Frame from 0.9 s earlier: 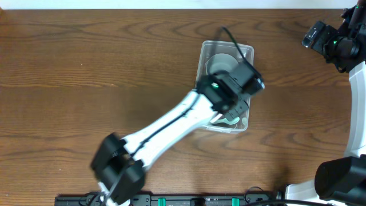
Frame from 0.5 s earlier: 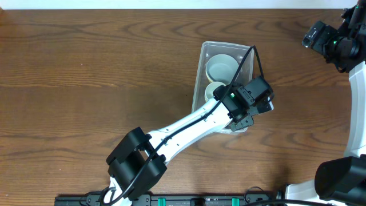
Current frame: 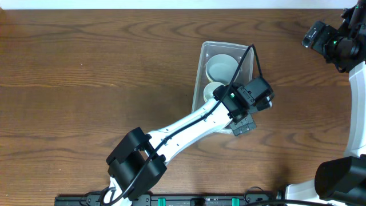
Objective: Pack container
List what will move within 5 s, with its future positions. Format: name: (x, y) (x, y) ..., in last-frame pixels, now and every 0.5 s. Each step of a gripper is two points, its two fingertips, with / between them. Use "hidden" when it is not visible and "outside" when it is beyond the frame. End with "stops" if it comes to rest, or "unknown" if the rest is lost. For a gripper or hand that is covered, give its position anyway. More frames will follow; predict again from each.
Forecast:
left gripper: (242, 116)/(234, 103) (243, 115)/(233, 101) (243, 114)/(230, 95) (218, 96)/(197, 73) (170, 83)/(140, 61) (146, 116)/(114, 103) (139, 133)/(106, 126) (141, 139)/(110, 133) stops

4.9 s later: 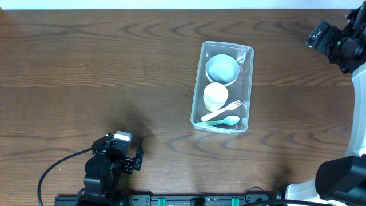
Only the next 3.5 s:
right gripper: (315, 39)/(341, 53) (304, 65)/(339, 71) (293, 90)/(337, 90) (276, 120)/(314, 115) (266, 130)/(300, 124) (261, 133)/(294, 127) stops

